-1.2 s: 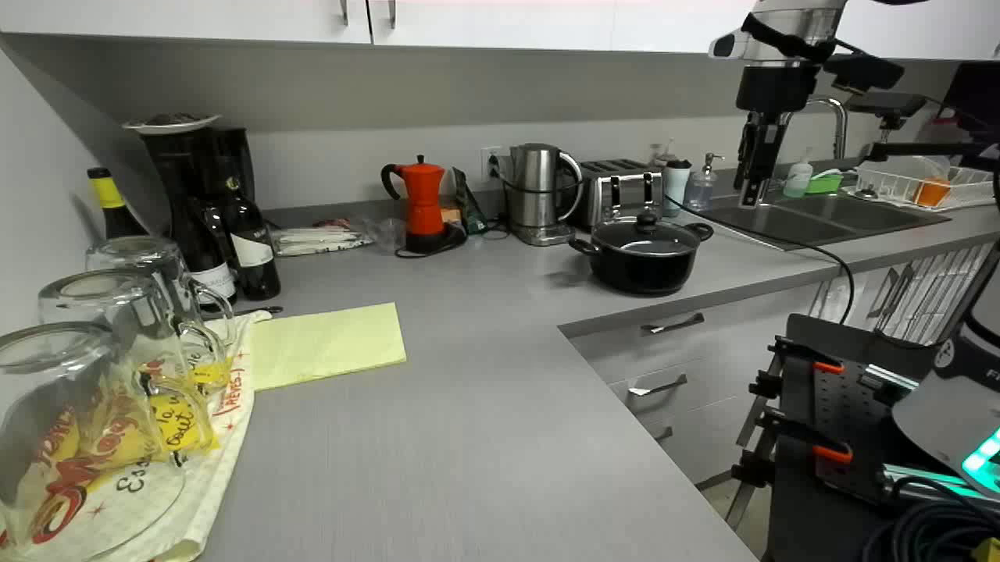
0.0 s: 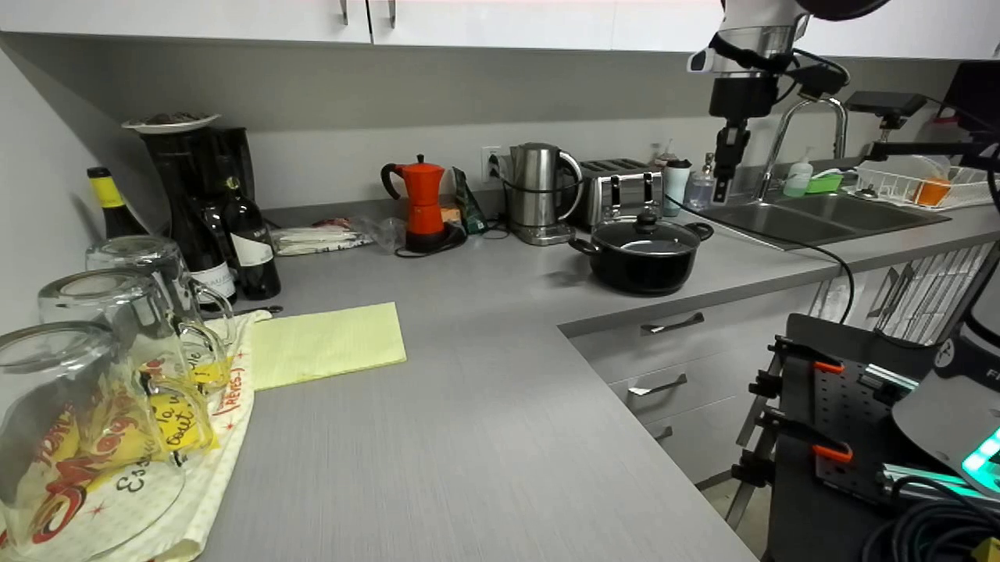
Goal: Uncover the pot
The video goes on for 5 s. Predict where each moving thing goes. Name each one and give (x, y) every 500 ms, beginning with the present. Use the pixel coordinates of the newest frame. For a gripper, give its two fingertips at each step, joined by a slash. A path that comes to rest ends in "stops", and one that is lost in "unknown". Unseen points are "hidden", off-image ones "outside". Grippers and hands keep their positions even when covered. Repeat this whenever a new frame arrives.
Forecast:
glass pot lid: (645, 236) (645, 236) (645, 236) (645, 236) (645, 236) (645, 236) (645, 236) (644, 236) (642, 227) (633, 206) (602, 191)
gripper: (721, 190)/(716, 205) (705, 194)/(687, 202) (697, 198)/(668, 203) (699, 203)/(665, 208) (695, 210)/(659, 214) (676, 211)/(642, 215) (662, 218)/(630, 223) (654, 221)/(635, 224) (652, 218)/(634, 221) (653, 189)/(636, 193) (615, 163)/(602, 168)

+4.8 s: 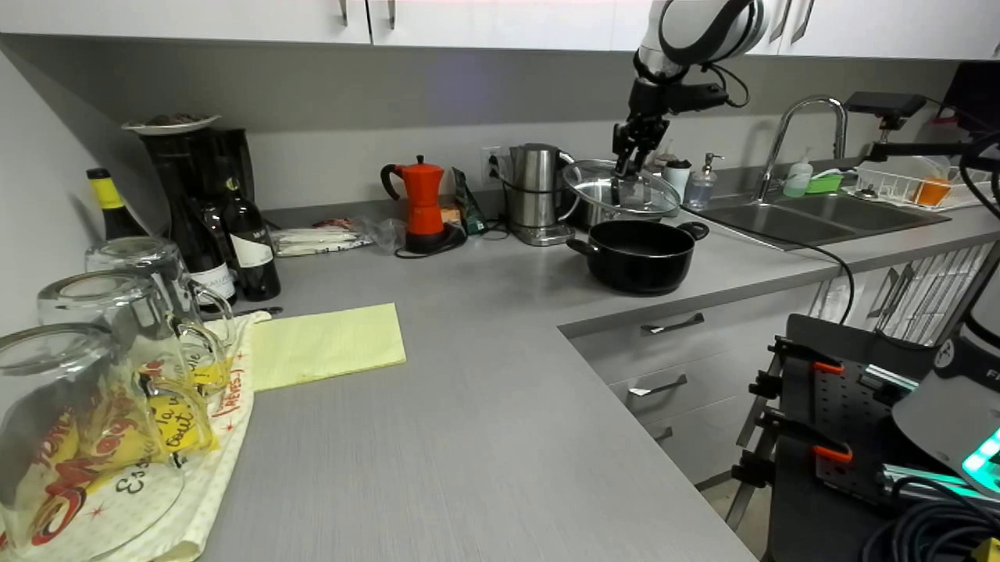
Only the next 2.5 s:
glass pot lid: (622, 189) (571, 195) (536, 238) (512, 282) (508, 299) (506, 306)
gripper: (634, 170)/(619, 174) (583, 168)/(571, 174) (536, 216)/(526, 224) (519, 262)/(510, 272) (513, 277)/(504, 288) (515, 285)/(506, 297)

